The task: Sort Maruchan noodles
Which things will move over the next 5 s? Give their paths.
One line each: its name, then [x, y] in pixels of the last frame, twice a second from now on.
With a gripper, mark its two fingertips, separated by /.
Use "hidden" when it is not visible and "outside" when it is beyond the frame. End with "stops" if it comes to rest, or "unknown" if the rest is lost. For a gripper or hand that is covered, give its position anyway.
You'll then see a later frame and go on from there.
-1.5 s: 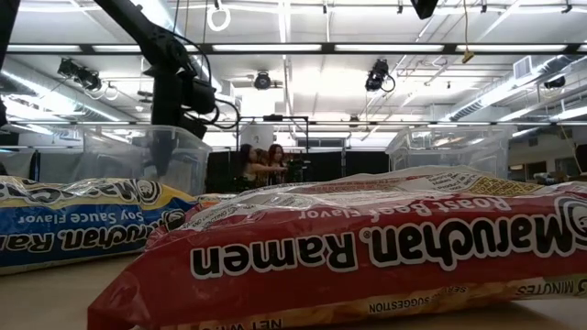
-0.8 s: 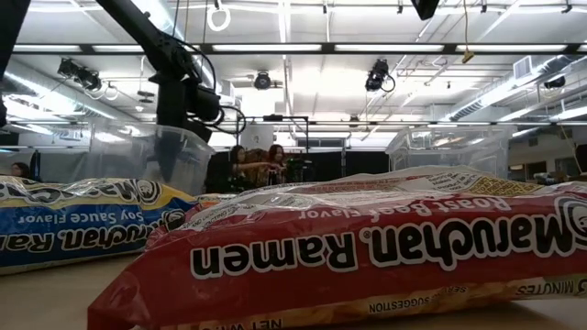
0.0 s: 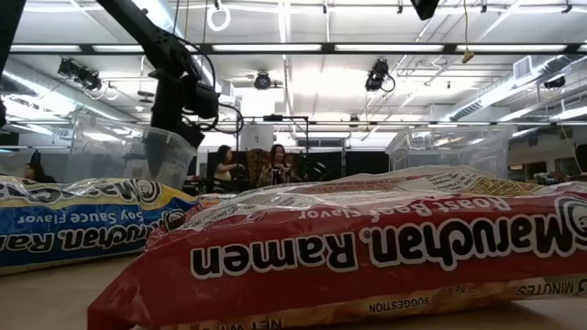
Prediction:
clear plastic bin: [130, 165] [130, 165] [130, 165] [134, 166] [140, 167] stops
robot's left gripper: [156, 176]/[156, 176] [152, 156]/[152, 156] [174, 157]/[174, 157] [190, 155]/[190, 155] [170, 158]/[170, 158] [154, 178]/[154, 178] [152, 181]/[152, 181] [155, 179]/[155, 179] [155, 163]/[155, 163] [174, 99]/[174, 99] [170, 39]/[170, 38]

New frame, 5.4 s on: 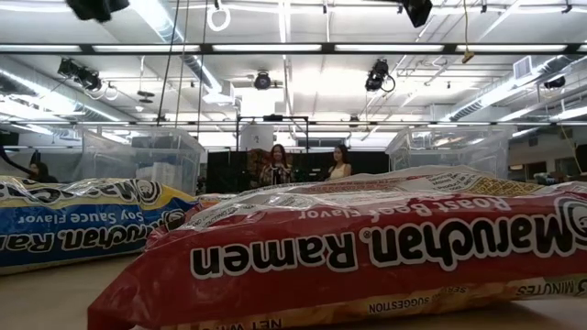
blue and yellow ramen packet: [81, 223] [81, 223] [81, 223] [81, 223] [79, 223] [73, 224] [103, 184] [161, 124] [144, 92] [168, 71] [163, 69]
robot's left gripper: [106, 20]/[101, 13] [167, 106]/[161, 99] [176, 192]/[157, 186] [169, 200]/[140, 193] [144, 223]/[116, 217] [126, 216]/[125, 216] [144, 116]/[143, 115] [144, 58]/[144, 58] [149, 40]/[149, 40] [171, 15]/[171, 15] [166, 35]/[166, 35]
robot's right gripper: outside outside [320, 27]/[319, 32] [309, 55]/[308, 60] [308, 56]/[307, 61] [327, 37]/[326, 43] outside [345, 3]/[344, 10] [344, 5]/[343, 11] [348, 11]/[347, 17] [360, 0]/[358, 7]

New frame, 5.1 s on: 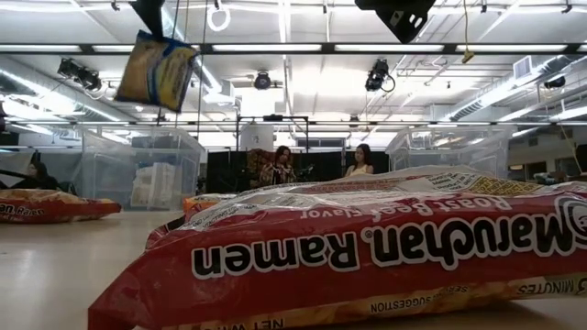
blue and yellow ramen packet: [157, 72] [144, 89] [147, 125] [153, 162] [157, 168] [154, 172] [154, 171] [141, 171] [148, 172] [151, 173] [144, 173]
robot's left gripper: [161, 41]/[161, 41] [149, 61]/[149, 61] [153, 102]/[153, 102] [156, 128]/[156, 128] [160, 140]/[160, 140] [155, 143]/[155, 143] [167, 145]/[167, 145] [144, 144]/[144, 144] [160, 143]/[160, 143] [149, 151]/[149, 151] [155, 149]/[154, 149]
robot's right gripper: outside/[358, 7] outside/[358, 7] outside/[358, 7] [359, 1]/[357, 8] [358, 3]/[355, 10] [358, 4]/[356, 10] [357, 5]/[355, 11] [352, 11]/[350, 17] [348, 16]/[346, 22] stops

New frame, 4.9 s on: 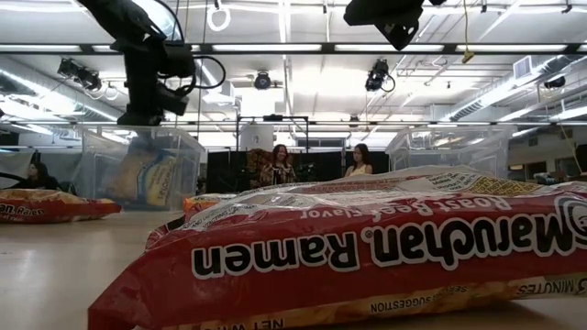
blue and yellow ramen packet: [142, 173] [149, 174] [148, 179] [147, 184] stops
robot's left gripper: [153, 148]/[153, 148] [158, 148]/[158, 148] [158, 147]/[157, 150] [160, 139]/[158, 141] [167, 139]/[167, 138] [187, 66]/[186, 63] outside outside [207, 53]/[197, 47] [217, 48]/[208, 41] [221, 42]/[211, 37]
robot's right gripper: [348, 17]/[346, 22] [349, 15]/[347, 21] [347, 18]/[345, 23] [347, 17]/[346, 23] [349, 15]/[347, 21] outside [544, 41]/[543, 43] [484, 83]/[486, 85] [545, 149]/[553, 148] outside [496, 201]/[515, 203]

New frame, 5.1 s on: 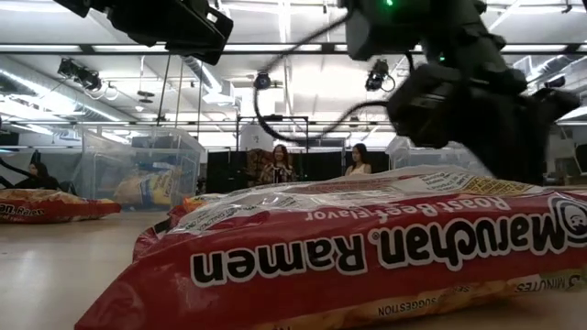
blue and yellow ramen packet: hidden hidden hidden hidden hidden [387, 165] [328, 186] hidden hidden hidden hidden
red roast beef ramen packet: [350, 255] [350, 255] [350, 255] [350, 255] [339, 255] [283, 258] stops
robot's left gripper: [221, 42]/[211, 37] [191, 43]/[178, 37] [183, 33]/[169, 26] [190, 34]/[177, 27] [198, 39]/[186, 33] [163, 106]/[152, 103] [105, 113]/[91, 109] [105, 118]/[92, 113] [126, 92]/[113, 87] [131, 88]/[118, 83] [131, 94]/[118, 89]
robot's right gripper: [526, 195]/[544, 195] outside outside outside [512, 179]/[512, 178] [355, 123]/[355, 123] [294, 149]/[294, 149] [248, 179]/[252, 178] [270, 152]/[273, 148] [315, 182]/[308, 175] [386, 196]/[376, 195]

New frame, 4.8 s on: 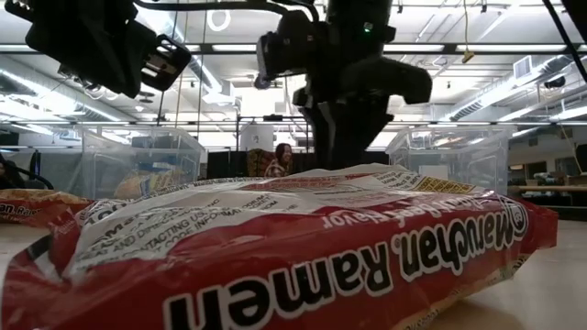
robot's left gripper: [131, 91]/[118, 86] [124, 111]/[112, 107] [176, 73]/[167, 68] [151, 19]/[137, 15] outside outside [104, 60]/[101, 59] [105, 61]/[102, 61] [105, 62]/[102, 61] [108, 60]/[105, 59] [114, 41]/[111, 40]
robot's right gripper: [349, 194]/[335, 188] [383, 197]/[385, 196] [310, 132]/[319, 138] [311, 125]/[322, 135] [301, 70]/[311, 100] [375, 105]/[372, 122] [395, 197]/[401, 195] [323, 201]/[326, 193] [379, 194]/[362, 183] [324, 204]/[313, 189] [310, 205]/[310, 204]

